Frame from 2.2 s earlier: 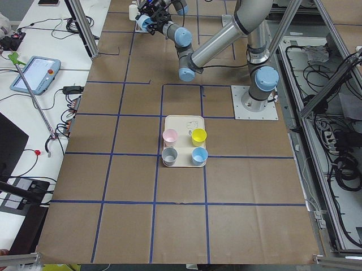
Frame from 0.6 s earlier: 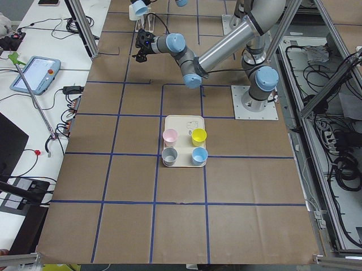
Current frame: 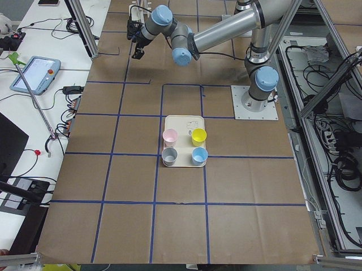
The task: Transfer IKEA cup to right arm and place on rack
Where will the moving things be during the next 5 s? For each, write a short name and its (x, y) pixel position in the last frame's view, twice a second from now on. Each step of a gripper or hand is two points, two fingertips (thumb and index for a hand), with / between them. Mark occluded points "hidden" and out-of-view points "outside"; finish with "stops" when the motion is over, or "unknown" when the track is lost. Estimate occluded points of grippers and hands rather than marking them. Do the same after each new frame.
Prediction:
robot's left gripper: (135, 56)/(135, 42) (154, 51)/(152, 38) (163, 50)/(161, 38) (166, 53)/(166, 42) (166, 52)/(166, 40) stops

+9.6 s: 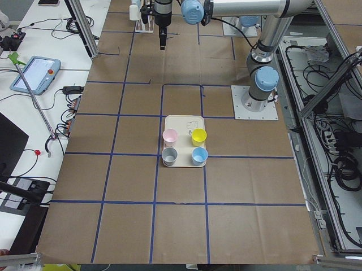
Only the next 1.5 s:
human hand: outside (1, 74)/(6, 77) (5, 72)/(12, 74) (8, 69)/(19, 72)

